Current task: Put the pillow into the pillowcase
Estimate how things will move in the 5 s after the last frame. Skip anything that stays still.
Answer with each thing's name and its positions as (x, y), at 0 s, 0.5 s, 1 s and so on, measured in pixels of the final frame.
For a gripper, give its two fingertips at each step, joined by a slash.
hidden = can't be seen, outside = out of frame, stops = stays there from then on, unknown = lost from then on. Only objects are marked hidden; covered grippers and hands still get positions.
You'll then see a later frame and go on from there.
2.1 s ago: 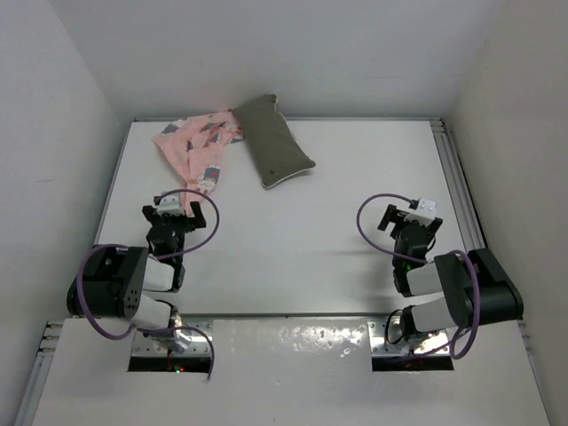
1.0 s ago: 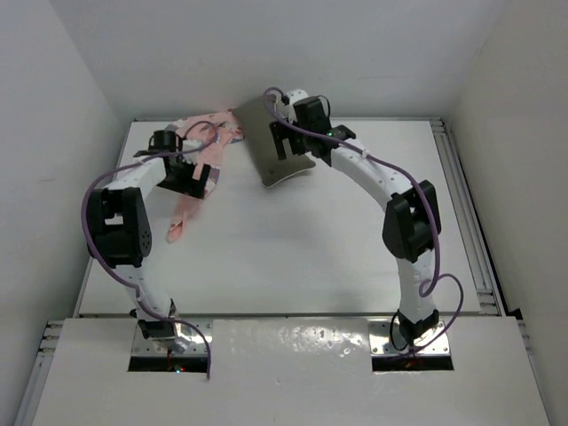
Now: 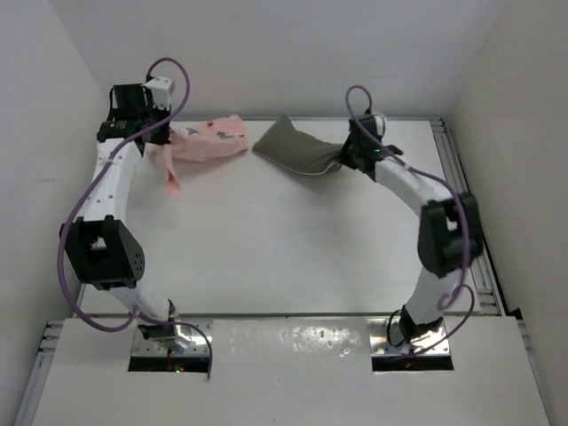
olive pillow with orange dots: (299, 149) (367, 151) (333, 147) (326, 146) stops
pink printed pillowcase: (195, 145) (187, 144) (194, 153) (208, 180) (209, 181) (216, 181) (259, 178) (282, 181) (253, 211) (248, 219) (253, 218)
robot's left gripper: (168, 133)/(170, 133) (161, 91)/(163, 92) (175, 97)/(178, 98) (194, 126)/(205, 135) (195, 169)/(211, 174) (199, 161)/(201, 161) (219, 153)/(233, 176) (156, 133)/(185, 133) (105, 132)/(138, 126) (212, 205)/(216, 209) (202, 236)/(212, 257)
robot's right gripper: (340, 157)/(340, 158) (387, 72)/(388, 72) (294, 153)/(322, 147) (290, 131)/(305, 130) (235, 167)/(258, 170) (240, 175)/(240, 175) (314, 185)/(314, 185) (253, 106)/(254, 106) (304, 168)/(323, 173) (348, 192)/(367, 198) (304, 221)/(332, 219)

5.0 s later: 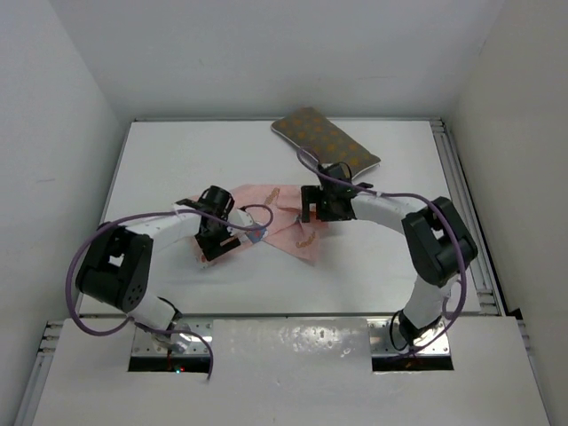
pink printed pillowcase: (253, 218) (253, 218) (260, 214) (266, 211) (271, 209) (270, 194) (248, 167) (266, 194) (262, 215) (261, 216) (263, 211)
robot's left gripper: (203, 235)/(213, 256) (211, 247)/(212, 248) (216, 208)/(226, 229) (231, 247)/(236, 277) (218, 248)/(219, 250) (170, 136)/(172, 137) (120, 82)/(123, 84) (181, 181)/(183, 182) (184, 246)/(192, 246) (219, 177)/(240, 196) (249, 196)/(250, 198)
robot's right gripper: (303, 220)/(331, 218) (322, 212)/(323, 212) (328, 178)/(329, 178) (319, 198)/(320, 198) (321, 197)/(322, 197) (334, 181)/(334, 181) (349, 167)/(350, 166) (329, 97)/(341, 98) (317, 184)/(345, 190) (305, 204)/(325, 208) (304, 205)/(306, 206)

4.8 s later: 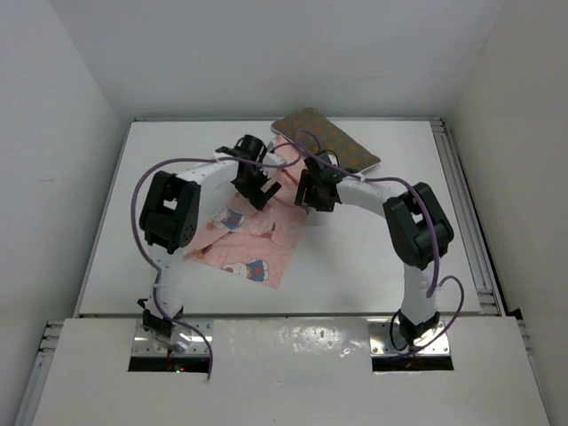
olive pillow with orange dots: (326, 146) (326, 146) (326, 146) (326, 146) (326, 146) (324, 146) (340, 154) (375, 181) (393, 202) (397, 204) (384, 214)
pink printed pillowcase: (261, 216) (265, 206) (267, 202) (267, 202) (267, 202) (268, 202) (272, 201) (274, 200) stops
robot's left gripper: (243, 189)/(262, 208) (231, 197)/(233, 198) (187, 208)/(210, 212) (260, 189)/(273, 208) (262, 195)/(276, 213) (264, 201)/(273, 212) (271, 188)/(273, 189) (264, 184)/(268, 188) (272, 185)/(285, 200) (271, 198)/(273, 201) (275, 187)/(277, 190)
robot's right gripper: (298, 204)/(317, 208) (293, 174)/(294, 175) (268, 167)/(294, 171) (332, 193)/(337, 194) (337, 179)/(359, 192) (338, 170)/(357, 185) (351, 175)/(352, 177) (390, 154)/(419, 171) (369, 163)/(400, 167) (379, 193)/(394, 195) (380, 208)/(382, 208)

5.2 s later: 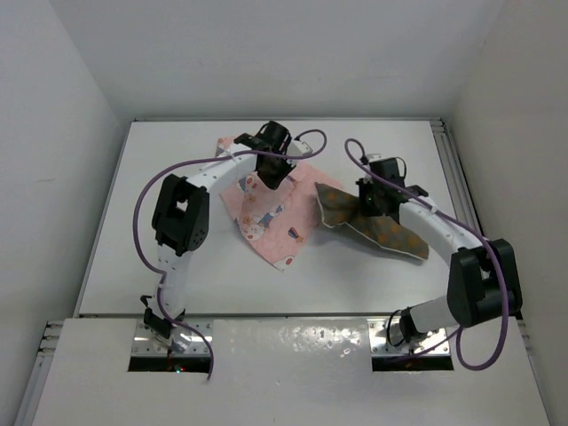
olive pillow with orange dots: (373, 220) (348, 218) (350, 220) (345, 222) (338, 224) (335, 226) (337, 227) (347, 229) stops
pink printed pillowcase: (274, 198) (274, 198) (274, 198) (273, 197) (269, 199) (263, 201) (262, 201) (265, 201) stops
robot's left gripper: (275, 187)/(277, 188) (272, 189)/(282, 201) (276, 198)/(277, 199) (278, 185)/(279, 186) (272, 184)/(273, 185) (264, 188)/(267, 191) (263, 196)/(274, 208) (272, 189)/(284, 204) (267, 195)/(277, 206) (262, 191)/(272, 202) (263, 189)/(264, 190)
robot's right gripper: (358, 210)/(360, 210) (333, 205)/(335, 204) (334, 210)/(336, 210) (327, 213)/(329, 213) (323, 219)/(325, 218) (320, 226)/(322, 225) (324, 224)/(326, 223) (334, 222)/(336, 222) (339, 223)/(341, 223) stops

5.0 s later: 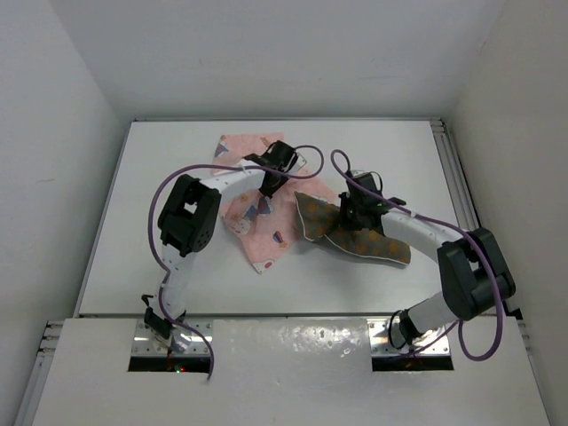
olive pillow with orange dots: (351, 229) (338, 223) (324, 213) (325, 201) (323, 209) (323, 209) (299, 221) (296, 225) (295, 228) (284, 235) (305, 231)
pink printed pillowcase: (267, 200) (270, 198) (267, 202) (268, 204) (264, 206) (264, 206) (250, 208) (245, 213) (241, 218) (232, 218) (255, 218)
robot's left gripper: (263, 189)/(264, 190) (271, 177)/(273, 179) (274, 187)/(275, 188) (286, 196)/(286, 198) (289, 189)/(292, 192) (283, 186)/(286, 188) (289, 183)/(290, 184) (277, 196)/(286, 209) (250, 196)/(263, 211) (249, 216)/(250, 217) (282, 209)/(283, 211)
robot's right gripper: (338, 225)/(340, 225) (323, 213)/(325, 212) (301, 192)/(303, 192) (305, 184)/(307, 184) (298, 195)/(323, 200) (338, 202)/(365, 210) (315, 221)/(317, 221) (311, 225)/(338, 226) (298, 213)/(325, 204) (284, 223)/(284, 223) (301, 211)/(302, 211)

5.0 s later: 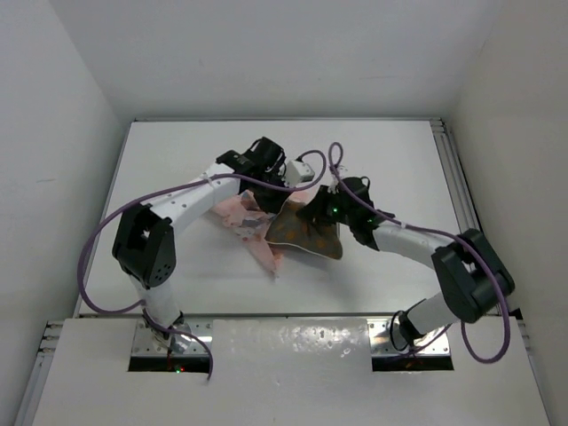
olive pillow with orange dots: (304, 230) (309, 239) (310, 240) (310, 240) (310, 240) (310, 240) (317, 240) (314, 240) (309, 237) (313, 236) (323, 235)
pink printed pillowcase: (255, 219) (263, 203) (258, 197) (257, 197) (257, 197) (257, 196) (254, 204) (255, 212) (252, 213) (260, 216) (273, 221)
robot's left gripper: (279, 211)/(280, 213) (277, 225)/(278, 228) (243, 197)/(258, 222) (261, 254)/(260, 273) (261, 267)/(259, 282) (283, 255)/(283, 257) (286, 255)/(286, 275) (261, 198)/(275, 212) (273, 211)/(276, 214) (281, 197)/(283, 199) (299, 215)/(300, 218)
robot's right gripper: (298, 213)/(299, 213) (308, 220)/(309, 220) (306, 213)/(331, 213) (311, 186)/(328, 189) (316, 203)/(318, 204) (327, 216)/(327, 216) (314, 217)/(340, 217) (315, 226)/(341, 221) (301, 234)/(325, 222) (300, 226)/(302, 225) (312, 218)/(315, 217)

